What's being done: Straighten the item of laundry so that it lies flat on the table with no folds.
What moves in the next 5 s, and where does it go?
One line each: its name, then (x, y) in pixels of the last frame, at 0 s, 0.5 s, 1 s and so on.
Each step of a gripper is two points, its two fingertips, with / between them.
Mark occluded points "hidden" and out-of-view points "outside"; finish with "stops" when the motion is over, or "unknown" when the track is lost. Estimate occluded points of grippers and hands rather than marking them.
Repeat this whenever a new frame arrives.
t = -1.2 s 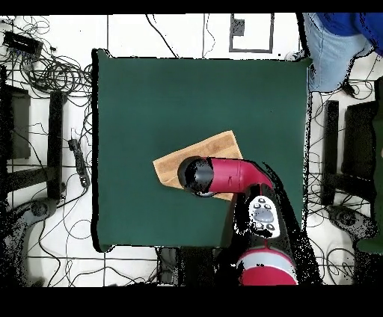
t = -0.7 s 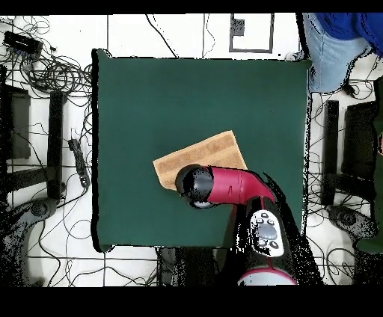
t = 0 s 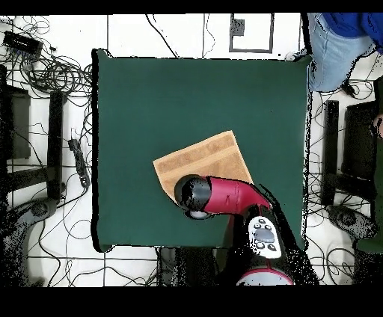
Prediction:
gripper: (203, 201)/(203, 201) (200, 206)/(200, 206) (198, 212)/(198, 212) (200, 214)/(200, 214) (201, 208)/(201, 208) (202, 197)/(202, 197) (200, 200)/(200, 200) (199, 206)/(199, 206) (197, 202)/(197, 202) (195, 202)/(198, 202) (190, 205)/(201, 206)

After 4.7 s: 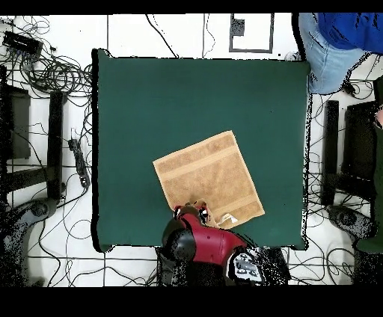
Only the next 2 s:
gripper: (191, 204)/(202, 204) (190, 205)/(202, 206) (190, 216)/(201, 217) (184, 242)/(196, 244) (180, 257)/(192, 258)

